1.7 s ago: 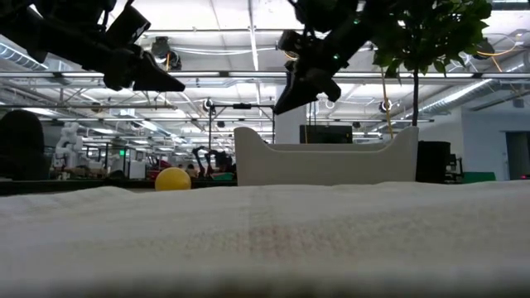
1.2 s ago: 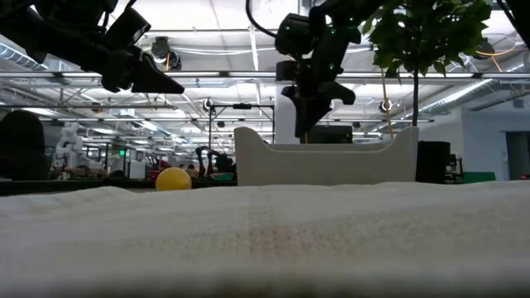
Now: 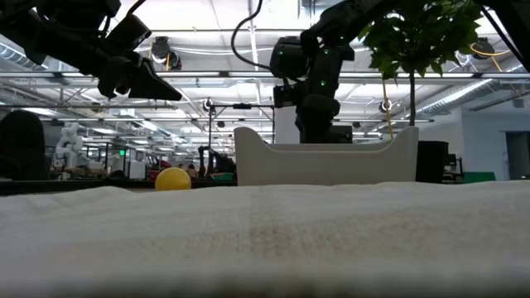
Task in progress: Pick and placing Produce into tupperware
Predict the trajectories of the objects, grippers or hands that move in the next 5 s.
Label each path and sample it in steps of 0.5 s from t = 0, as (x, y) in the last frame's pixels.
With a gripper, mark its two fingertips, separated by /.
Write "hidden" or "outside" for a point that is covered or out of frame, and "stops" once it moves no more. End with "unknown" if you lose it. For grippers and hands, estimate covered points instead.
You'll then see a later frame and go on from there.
yellow banana bunch: hidden hidden hidden hidden hidden hidden hidden hidden (289, 143) (302, 124) (314, 105)
robot's right gripper: (306, 167)/(305, 167) (312, 168)/(304, 166) (322, 172)/(316, 170) (324, 187)/(321, 184) (334, 193)/(333, 191) (338, 207)/(336, 203) (330, 205)/(328, 201) (314, 187)/(313, 184) (286, 153)/(284, 151) (282, 116)/(280, 116) (303, 111)/(297, 112)

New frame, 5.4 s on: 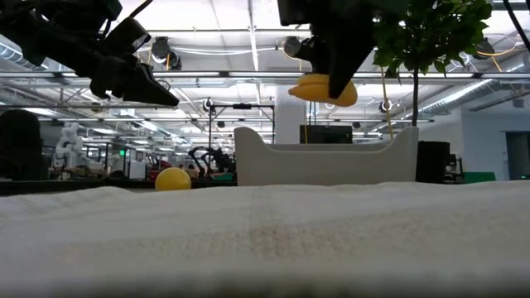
yellow banana bunch: (325, 90) (335, 99) (342, 73) (343, 101) (340, 116) (336, 115) (335, 124) (336, 137) (338, 145) (339, 149) (339, 152)
robot's right gripper: (335, 106)/(326, 109) (347, 116)/(335, 119) (346, 85)/(337, 88) (347, 121)/(335, 122) (350, 132)/(336, 134) (341, 127)/(329, 132) (337, 132)/(327, 138) (339, 160)/(329, 164) (346, 164)/(335, 170) (344, 165)/(333, 171) (346, 168)/(337, 174)

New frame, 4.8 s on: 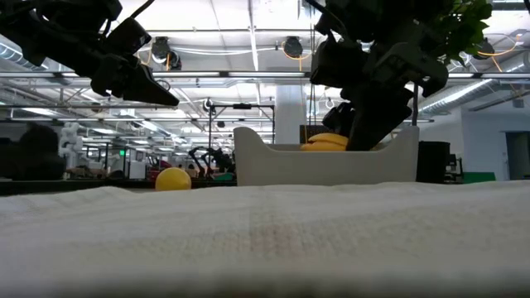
robot's left gripper: (179, 104)/(179, 104) (179, 104)/(179, 104) (179, 104)/(179, 104) (179, 104)/(179, 104) (179, 104)/(179, 104) (179, 104)/(179, 104) (179, 104)/(179, 104) (179, 104)/(179, 104) (183, 97)/(183, 98) (170, 66)/(170, 66) (167, 60)/(166, 60)
robot's right gripper: (345, 169)/(336, 174) (346, 166)/(337, 174) (346, 165)/(337, 174) (348, 166)/(338, 176) (350, 165)/(349, 165) (342, 163)/(341, 163) (323, 105)/(323, 105) (322, 51)/(322, 51) (342, 47)/(342, 47) (362, 34)/(362, 34) (368, 35)/(368, 35)

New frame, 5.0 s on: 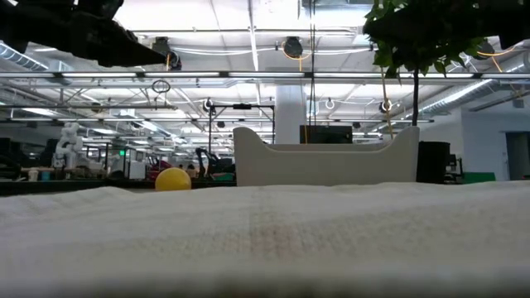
robot's left gripper: (167, 60)/(166, 60) (151, 66)/(150, 66) (140, 62)/(139, 62) (140, 63)/(139, 62) (141, 68)/(140, 68) (142, 69)/(142, 69) (169, 51)/(169, 51) (200, 71)/(200, 71) (197, 97)/(195, 97) (202, 97)/(175, 95) (206, 131)/(166, 129)
robot's right gripper: (368, 35)/(368, 35) (386, 38)/(386, 38) (399, 51)/(399, 51) (405, 54)/(405, 54) (406, 59)/(406, 59) (404, 64)/(404, 64) (404, 64)/(404, 64) (403, 67)/(403, 67) (403, 72)/(403, 72) stops

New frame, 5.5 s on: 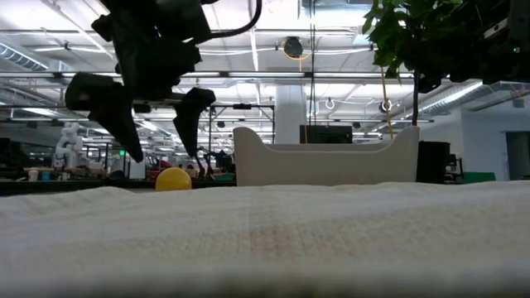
yellow lemon half: (173, 181) (173, 181) (173, 181) (173, 181) (173, 181) (172, 181) (173, 164) (171, 122) (170, 80) (161, 108) (166, 104)
robot's left gripper: (194, 156)/(142, 160) (198, 183)/(148, 194) (200, 193)/(148, 205) (201, 193)/(148, 204) (196, 195)/(151, 203) (190, 196)/(160, 202) (189, 183)/(162, 190) (195, 118)/(177, 120) (186, 93)/(171, 85) (178, 117)/(161, 110) (183, 113)/(167, 107)

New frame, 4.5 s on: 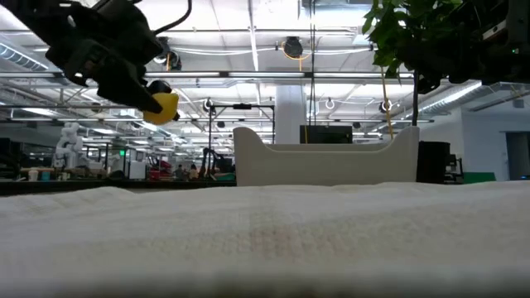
yellow lemon half: (161, 108) (166, 104) (169, 98) (169, 98) (191, 83) (225, 70) (259, 76) (279, 101) (287, 116) (292, 120) (295, 114)
robot's left gripper: (178, 117)/(161, 110) (183, 113)/(167, 107) (188, 105)/(172, 99) (188, 105)/(172, 99) (207, 83)/(199, 74) (243, 70)/(236, 55) (278, 85)/(269, 69) (294, 114)/(283, 108) (303, 132)/(294, 133) (309, 126)/(293, 130) (312, 120)/(290, 126)

